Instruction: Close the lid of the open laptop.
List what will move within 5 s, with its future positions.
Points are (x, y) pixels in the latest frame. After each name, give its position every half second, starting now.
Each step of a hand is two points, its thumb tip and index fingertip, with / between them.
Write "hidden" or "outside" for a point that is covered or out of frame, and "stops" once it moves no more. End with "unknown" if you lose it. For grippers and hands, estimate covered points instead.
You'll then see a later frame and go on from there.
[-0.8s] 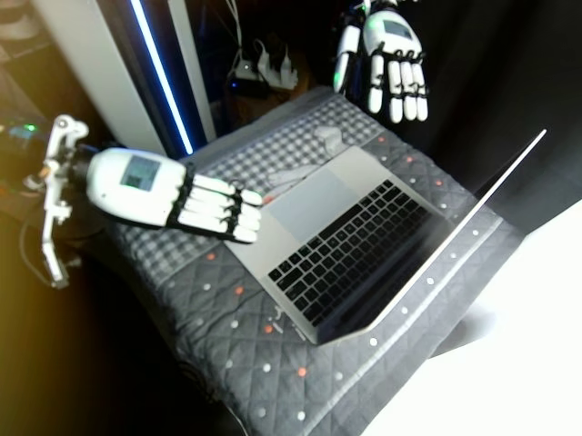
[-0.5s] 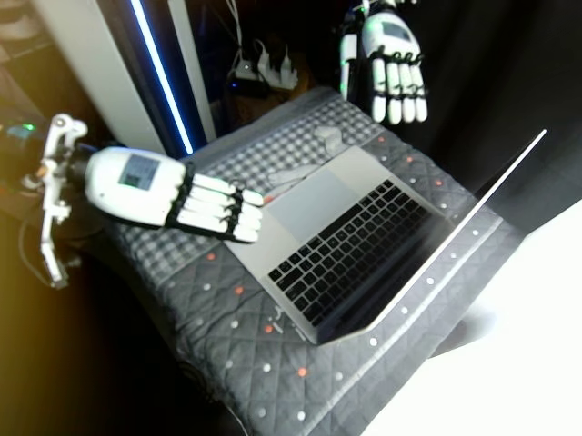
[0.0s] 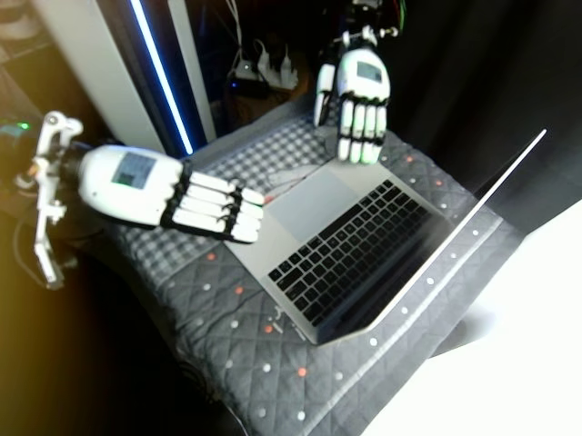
silver laptop: (356, 238) (356, 238) (356, 238) (356, 238) (355, 241) (354, 243) (353, 230) (348, 230) stops
left robot hand: (197, 188)/(264, 199) (201, 181)/(271, 185) (240, 163)/(322, 159) (318, 140)/(414, 132) (372, 158)/(501, 156) (391, 203)/(521, 222) (357, 162)/(435, 191) (305, 143)/(360, 166) (313, 125)/(400, 108) (346, 134)/(458, 121) (336, 155)/(421, 175)
right robot hand: (318, 124)/(343, 160) (317, 129)/(341, 165) (316, 131)/(340, 167) (316, 132)/(340, 168) (313, 135)/(338, 170) (310, 135)/(336, 172) (310, 136)/(336, 172) (310, 125)/(336, 164) (313, 125)/(336, 164) stops

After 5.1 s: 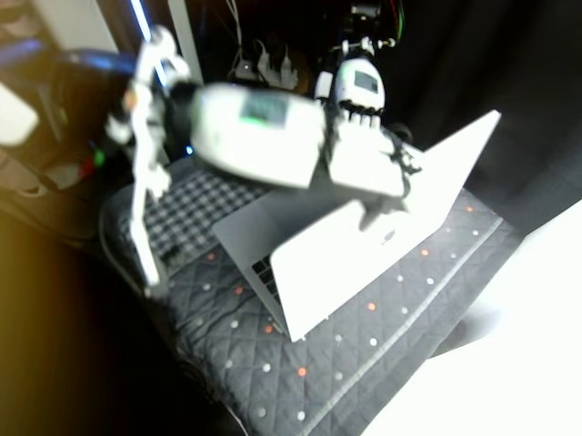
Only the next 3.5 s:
silver laptop: (346, 226) (336, 221) (330, 217) (325, 222) (324, 231) stops
left robot hand: (335, 159)/(414, 186) (294, 139)/(344, 168) (275, 148)/(318, 164) (256, 164)/(290, 177) (242, 180)/(271, 193) (234, 183)/(271, 190) (231, 163)/(285, 163) (229, 148)/(296, 144)
right robot hand: (316, 128)/(339, 165) (316, 127)/(340, 164) (320, 112)/(341, 122) (353, 84)/(371, 88) (366, 80)/(382, 82) (368, 80)/(381, 84) (371, 70)/(398, 67) (374, 63)/(411, 54)

